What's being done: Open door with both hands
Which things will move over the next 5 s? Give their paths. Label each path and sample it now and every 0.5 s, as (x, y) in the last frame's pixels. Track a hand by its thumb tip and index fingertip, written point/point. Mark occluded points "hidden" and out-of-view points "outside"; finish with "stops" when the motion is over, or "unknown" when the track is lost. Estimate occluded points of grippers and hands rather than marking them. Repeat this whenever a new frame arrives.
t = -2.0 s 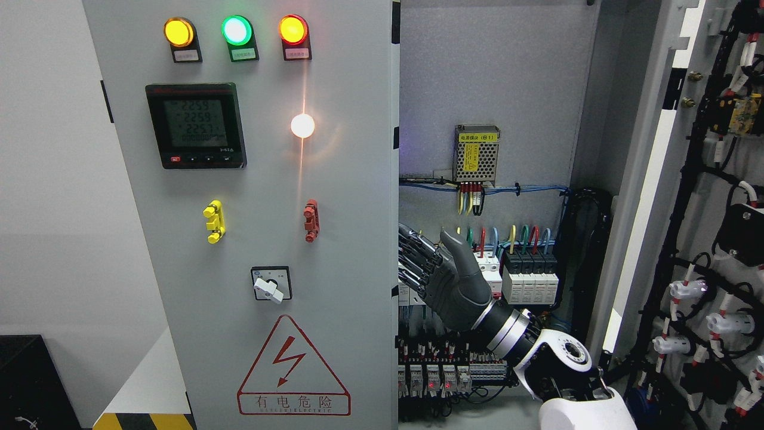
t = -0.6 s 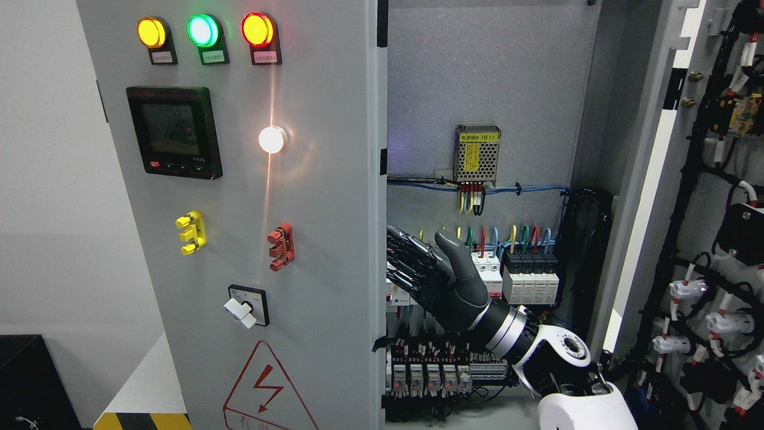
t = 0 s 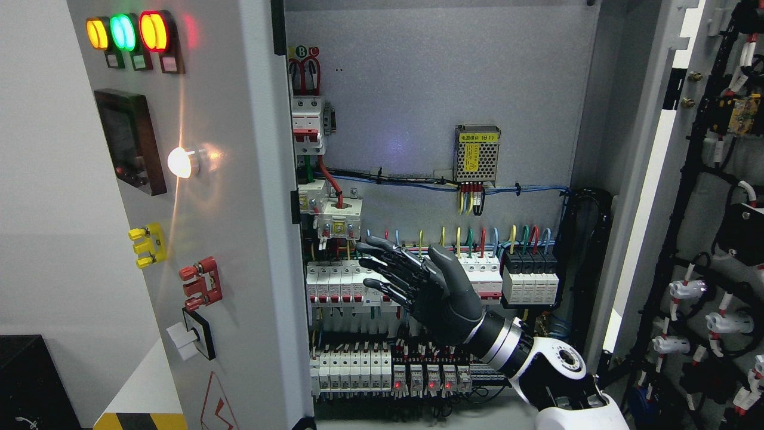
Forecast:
grey cabinet door with meter and indicator lamps: (203, 213) (177, 213) (172, 213) (169, 213) (168, 213) (168, 213) (161, 213) (136, 213) (102, 214) (82, 218) (75, 224)
right hand: (431, 247)/(363, 239) (407, 290)/(341, 283) (380, 333)/(312, 328) (353, 371)/(282, 368) (325, 400)/(256, 401) (305, 419)/(253, 420) (298, 425)/(253, 426) outside outside outside outside

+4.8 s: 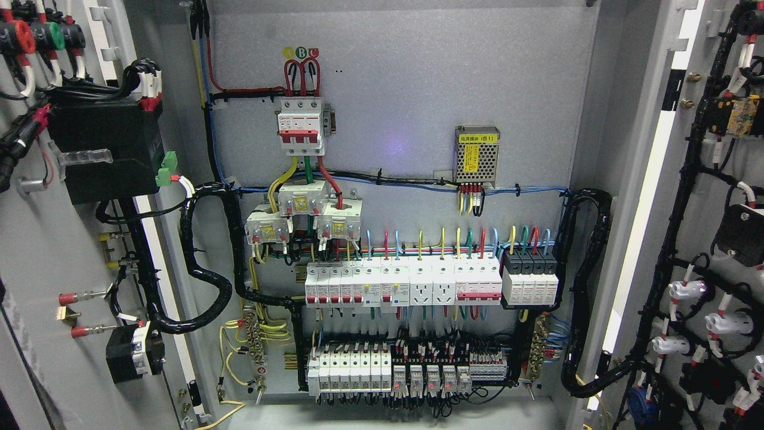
right hand: outside outside outside outside outside (334, 407)/(271, 403) (365, 423)/(318, 414) outside (478, 429)/(448, 422) (532, 429)/(506, 420) (572, 405)/(563, 416)

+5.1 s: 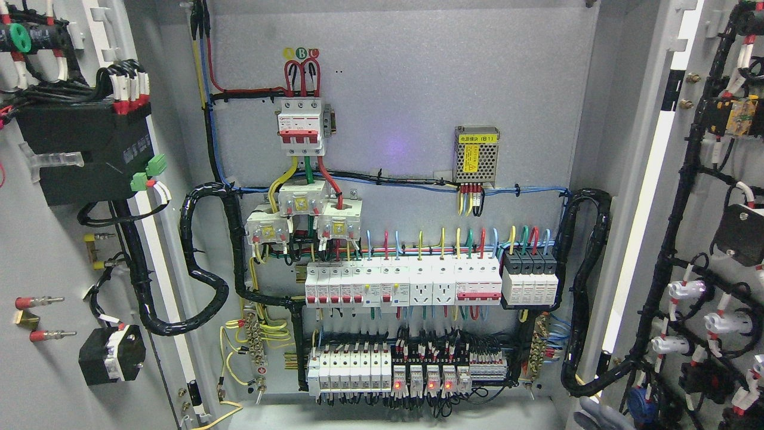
left hand: outside outside outside outside outside outside outside (28, 419)/(10, 428) (9, 416)/(0, 426) outside outside
right hand: (581, 400)/(575, 414) (630, 387)/(622, 400) (667, 374)/(656, 389) (698, 375)/(689, 392) outside outside outside outside outside outside outside

